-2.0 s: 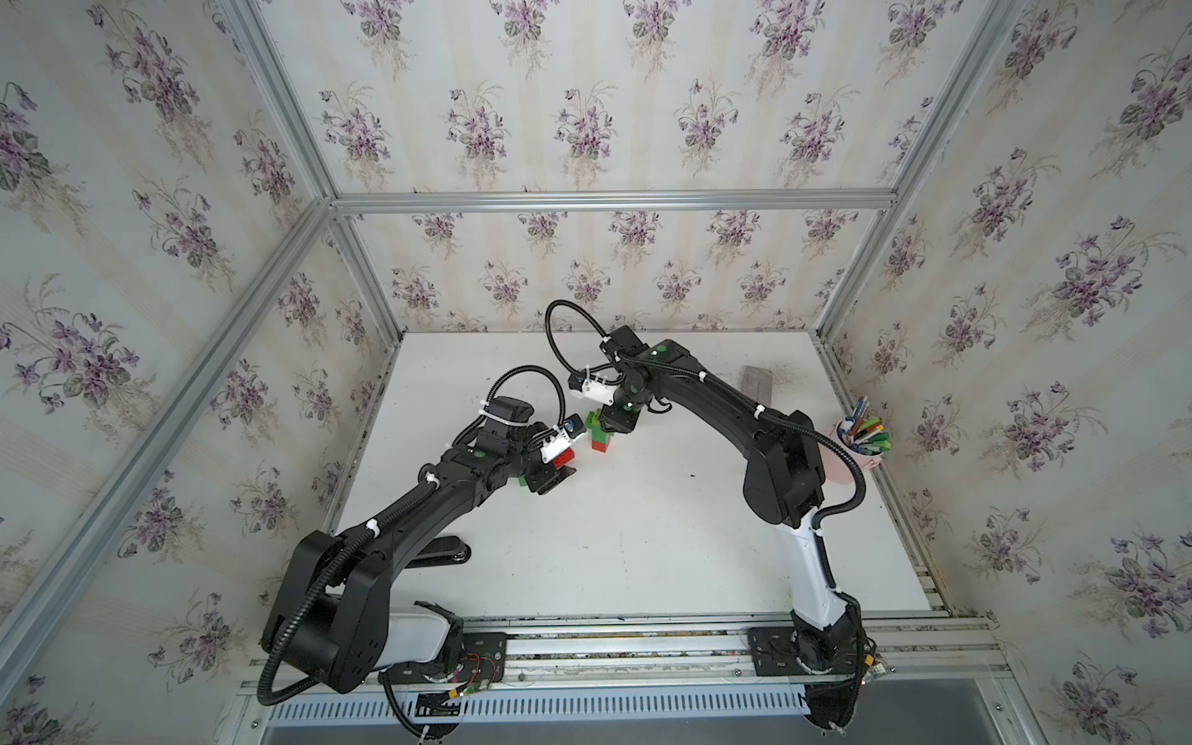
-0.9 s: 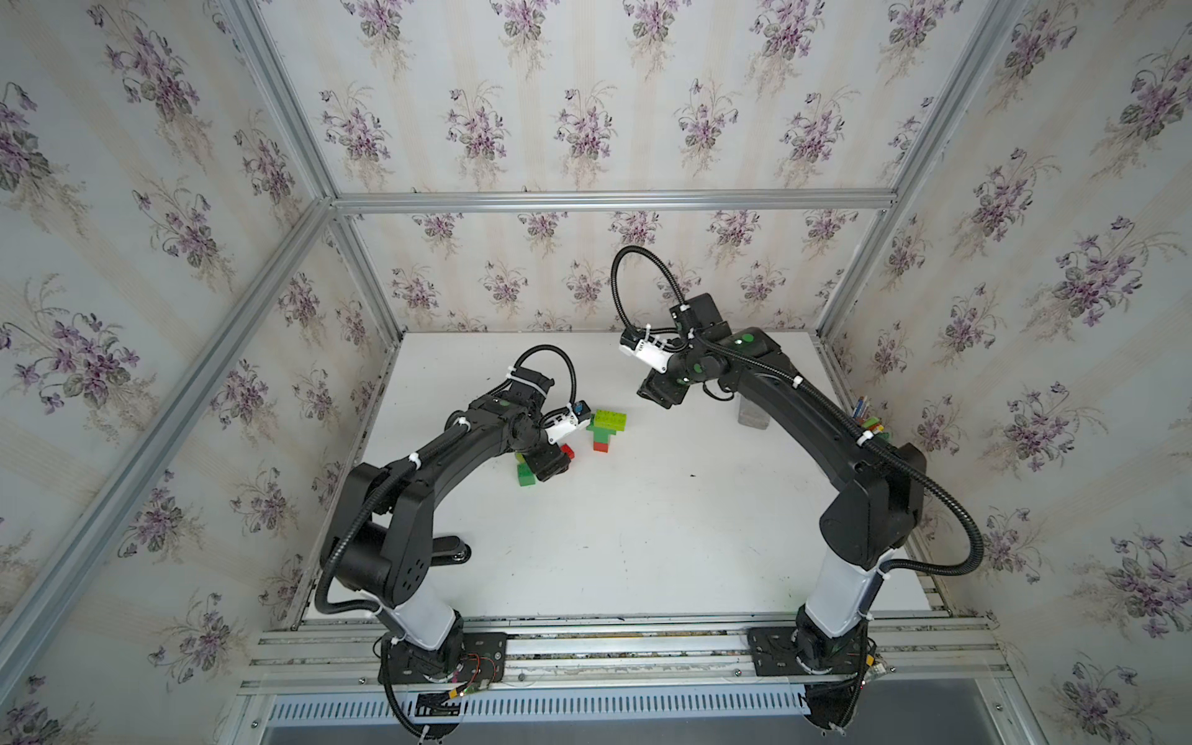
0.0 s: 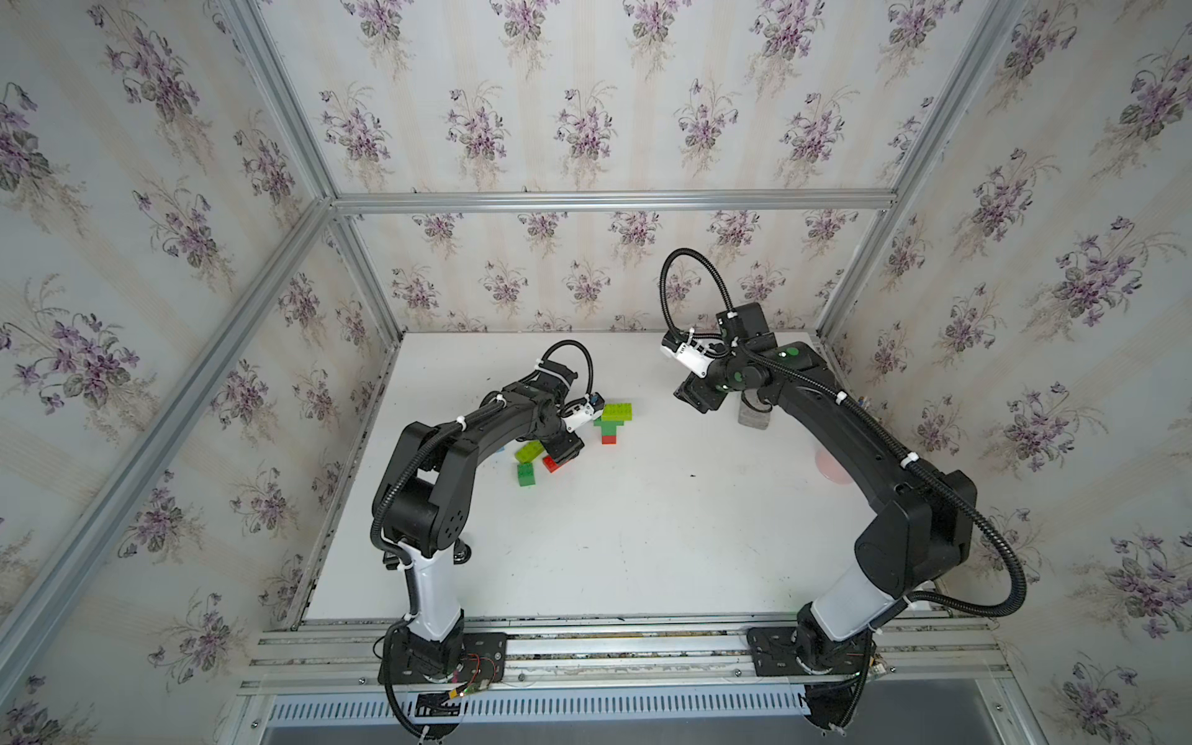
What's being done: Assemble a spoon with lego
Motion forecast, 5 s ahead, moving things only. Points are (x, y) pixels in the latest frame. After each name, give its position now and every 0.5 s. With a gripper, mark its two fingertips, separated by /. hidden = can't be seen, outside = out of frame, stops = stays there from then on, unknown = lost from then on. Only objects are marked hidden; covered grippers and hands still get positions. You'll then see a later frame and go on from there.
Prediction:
long red lego brick: (561, 458) (561, 458) (561, 458) (561, 458) (559, 456) (599, 503) (608, 512) stops
robot's left gripper: (560, 436)/(575, 457) (554, 435)/(570, 457) (548, 450)/(562, 468) (547, 455)/(558, 469) (546, 456)/(554, 466) (586, 499)/(590, 512) (596, 505)/(601, 523) (575, 469)/(585, 490) (515, 446)/(533, 460) stops
robot's right gripper: (676, 395)/(693, 368) (676, 396)/(693, 370) (677, 398)/(694, 371) (677, 394)/(694, 368) (680, 403)/(696, 376) (681, 428)/(693, 398) (682, 429)/(693, 400) (669, 460)/(676, 427) (611, 526)/(607, 496) (604, 527)/(601, 501) (602, 522)/(600, 503)

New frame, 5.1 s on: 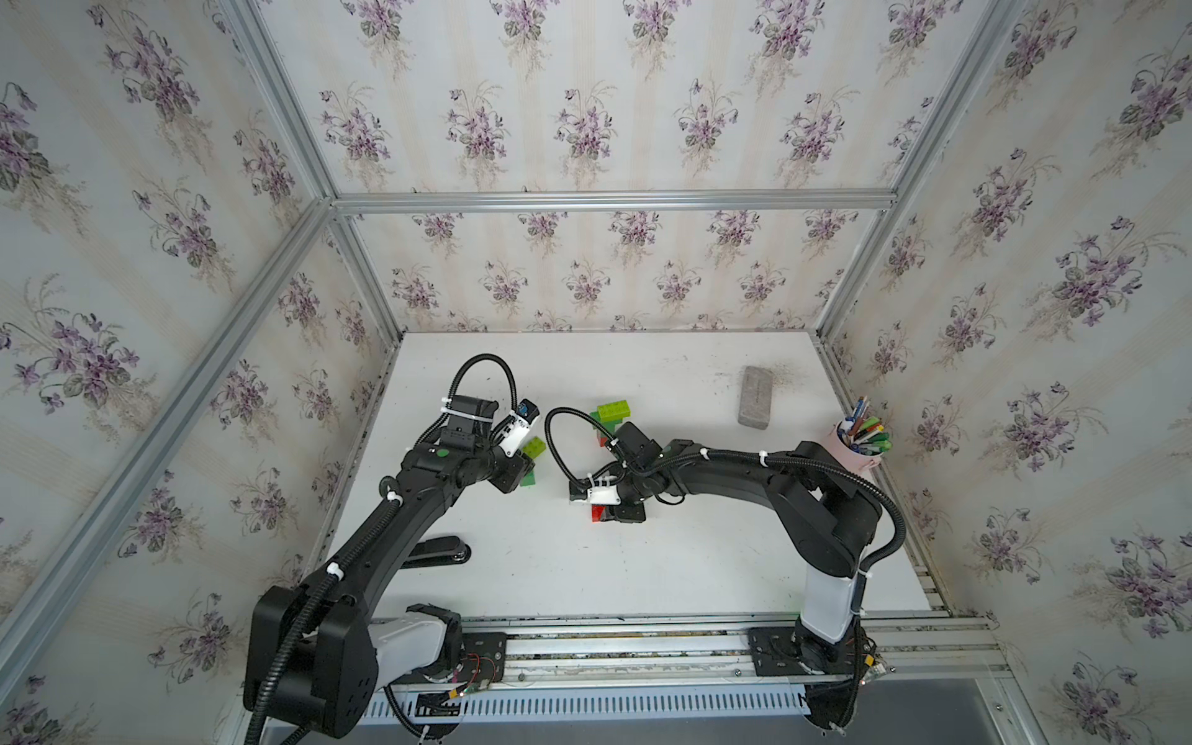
long red lego brick: (607, 510) (644, 472) (669, 444) (674, 432) (672, 430) (659, 414) (629, 397) (611, 400) stops
robot's left gripper: (514, 452)/(532, 466) (537, 446)/(554, 461) (578, 434)/(595, 452) (577, 423)/(596, 439) (573, 418)/(592, 431) (563, 425)/(582, 441) (554, 443)/(571, 465) stops
robot's right gripper: (602, 519)/(600, 503) (623, 483)/(623, 469) (667, 445)/(671, 432) (667, 438)/(671, 425) (667, 437)/(671, 423) (658, 417)/(661, 404) (610, 400)/(612, 388) (604, 405)/(606, 393) stops

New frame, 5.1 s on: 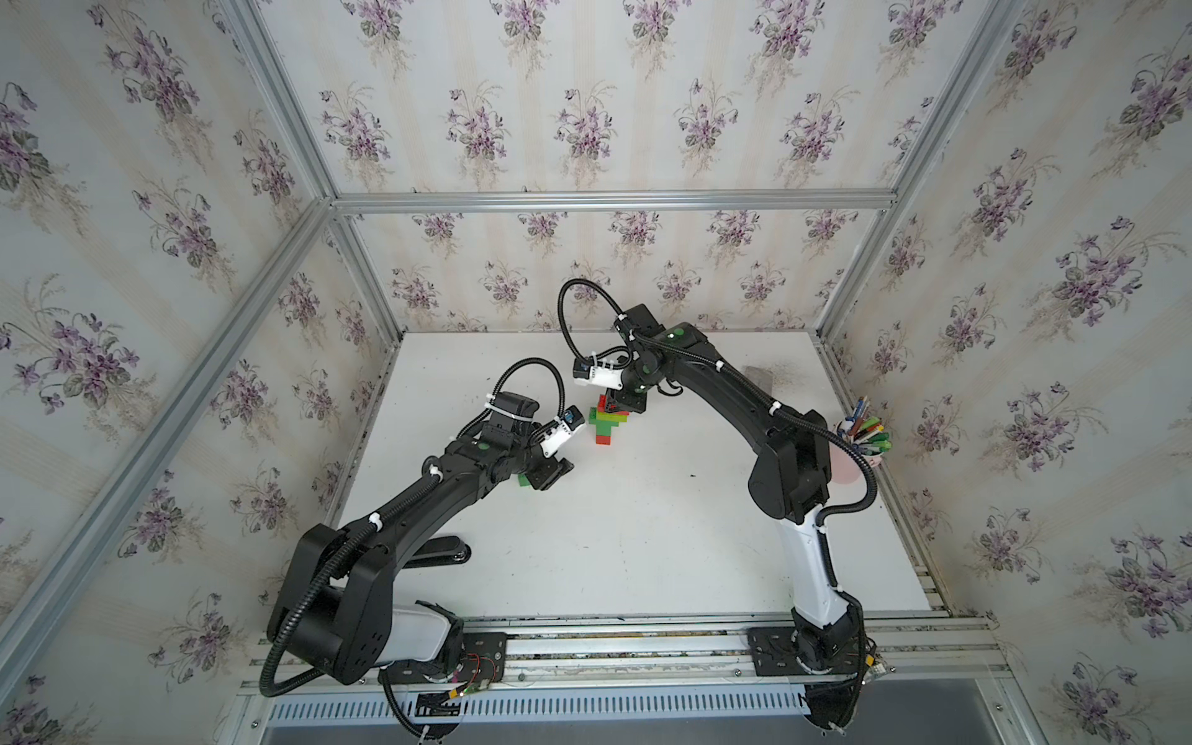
robot's left gripper: (555, 444)/(571, 468) (555, 444)/(571, 467) (555, 445)/(571, 468) (555, 444)/(571, 467) (553, 443)/(570, 466) (548, 443)/(567, 467) (518, 449)/(547, 464) (513, 467)/(544, 472) (513, 480)/(538, 479) (519, 473)/(537, 472) (525, 461)/(538, 462)
robot's right gripper: (607, 409)/(609, 397) (607, 410)/(608, 398) (605, 411)/(606, 399) (603, 415)/(605, 397) (609, 414)/(614, 389) (612, 412)/(618, 385) (618, 407)/(629, 366) (649, 417)/(675, 379) (655, 414)/(681, 378) (655, 415)/(682, 379) (668, 392)/(700, 369)

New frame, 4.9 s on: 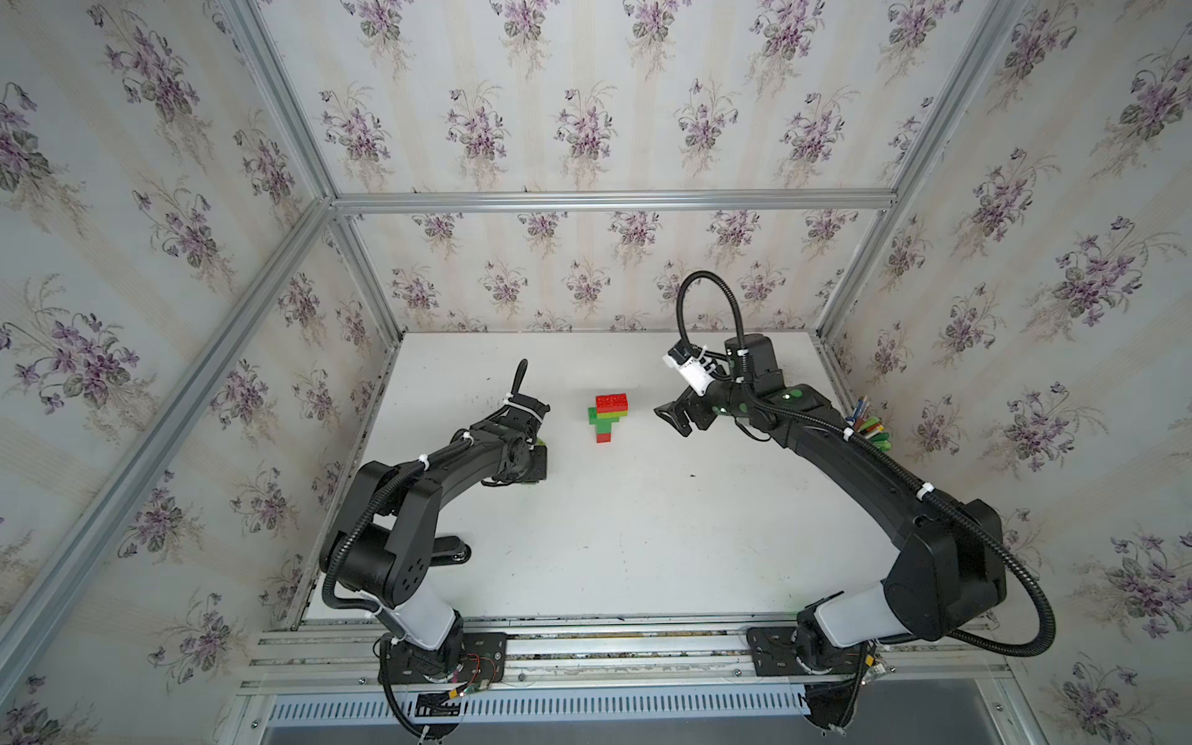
robot's left gripper: (523, 472)/(534, 472) (556, 406)/(565, 416) (580, 408)/(583, 420) (583, 400)/(586, 412) (584, 398)/(586, 409) (585, 398)/(588, 410) (588, 400)/(590, 412) (589, 402)/(591, 414) (590, 402)/(591, 414) (591, 402)/(592, 414) (595, 389)/(596, 410)
robot's right gripper: (658, 410)/(686, 377) (666, 388)/(677, 405) (635, 400)/(643, 417) (623, 396)/(630, 416) (613, 395)/(619, 413) (609, 398)/(616, 417) stops

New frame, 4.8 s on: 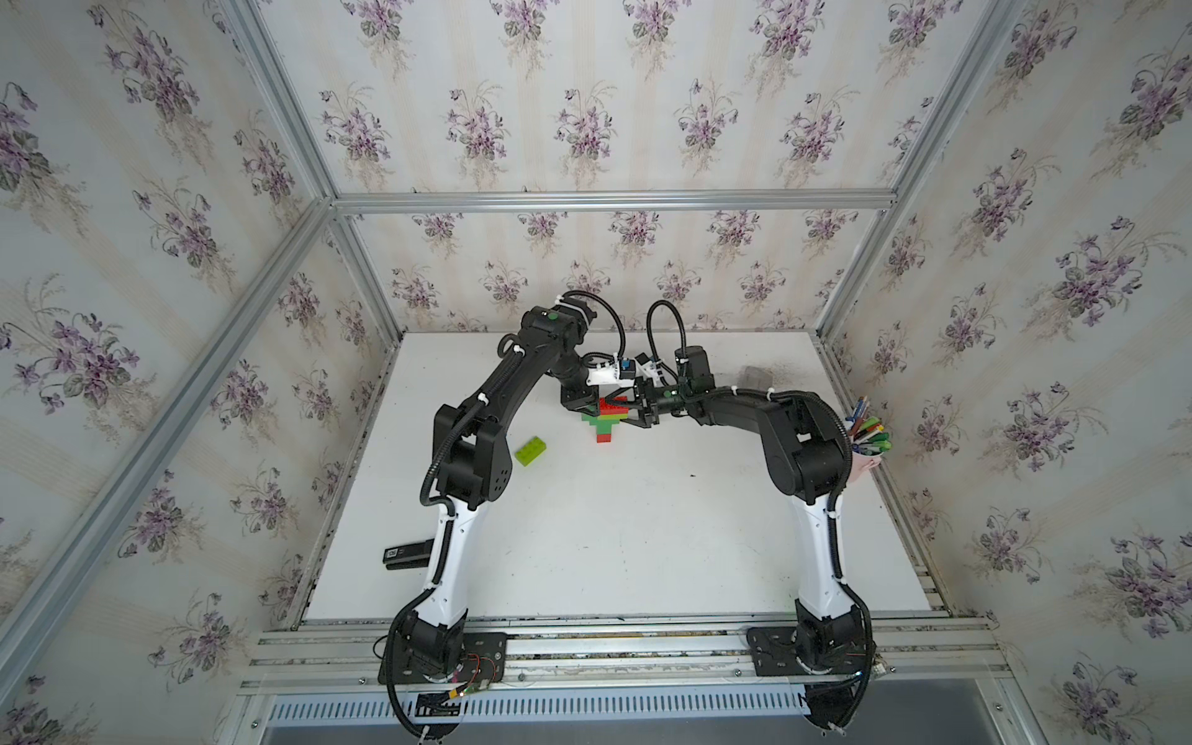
long lime lego brick: (531, 451) (531, 451) (531, 451) (531, 451) (531, 451) (531, 451) (531, 451) (538, 458) (556, 478) (574, 497) hidden
robot's left gripper: (596, 397)/(597, 414) (594, 378)/(595, 403) (589, 376)/(592, 400) (590, 375)/(593, 400) (588, 369)/(592, 396) (556, 369)/(566, 397) (520, 432)/(537, 451) (523, 439)/(536, 452) (525, 447)/(532, 454) (548, 476)/(555, 489) (610, 512)/(612, 525)
robot's right gripper: (606, 405)/(612, 420) (606, 402)/(613, 418) (606, 402)/(613, 418) (606, 401)/(614, 419) (608, 391)/(619, 413) (623, 392)/(634, 413) (652, 376)/(665, 395) (656, 376)/(671, 394) (657, 374)/(672, 391) (681, 367)/(701, 369) (694, 400)/(723, 379)

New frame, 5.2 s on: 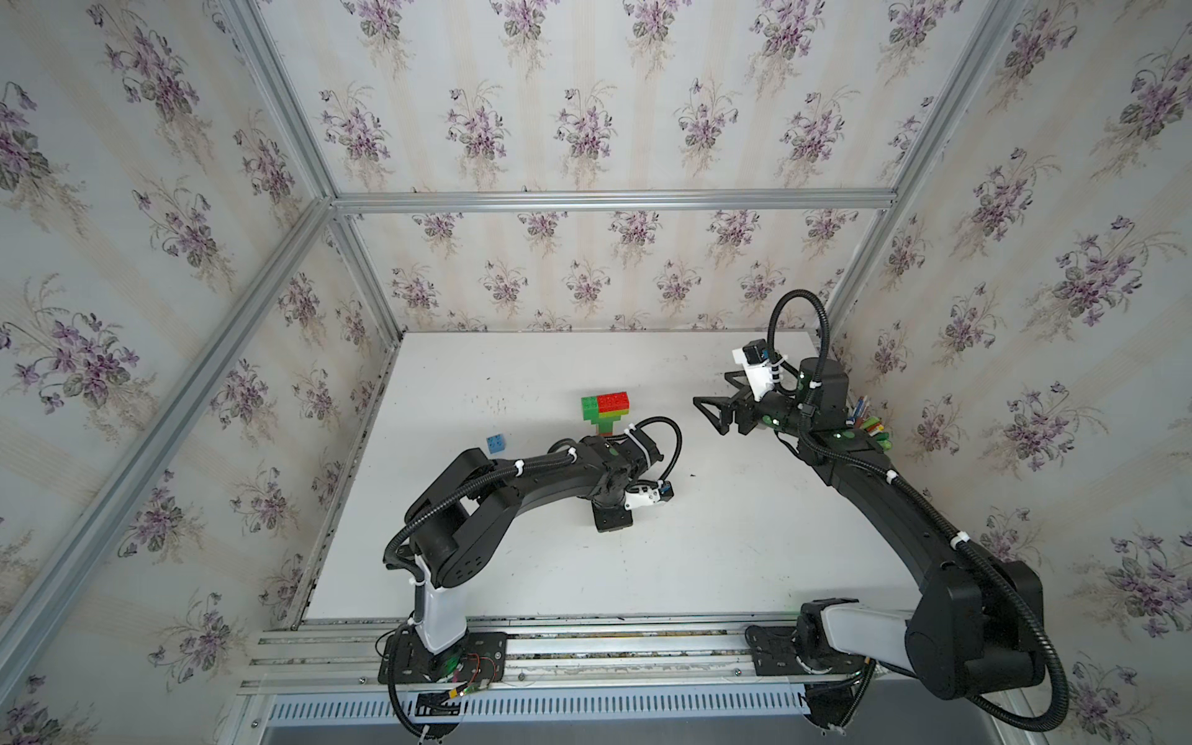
long lime lego brick: hidden (613, 518) (613, 518) (613, 518) (630, 495) (658, 456) (658, 456) (655, 447) (636, 410) (601, 386) (600, 393)
robot's left gripper: (612, 511)/(615, 527) (562, 455)/(575, 477) (509, 454)/(527, 471) (511, 458)/(527, 474) (522, 453)/(538, 469) (569, 420)/(585, 434) (571, 410)/(586, 423) (566, 404)/(581, 414) (556, 425)/(571, 439) (550, 440)/(565, 455) (550, 437)/(565, 452)
robot's right gripper: (695, 400)/(725, 377) (652, 448)/(671, 401) (611, 529)/(609, 497) (613, 530)/(611, 510) (614, 507)/(613, 493) (655, 462)/(657, 449) (656, 460)/(659, 446) (657, 460)/(659, 447) (635, 409)/(639, 396) (596, 391)/(601, 379) (597, 397)/(602, 386)

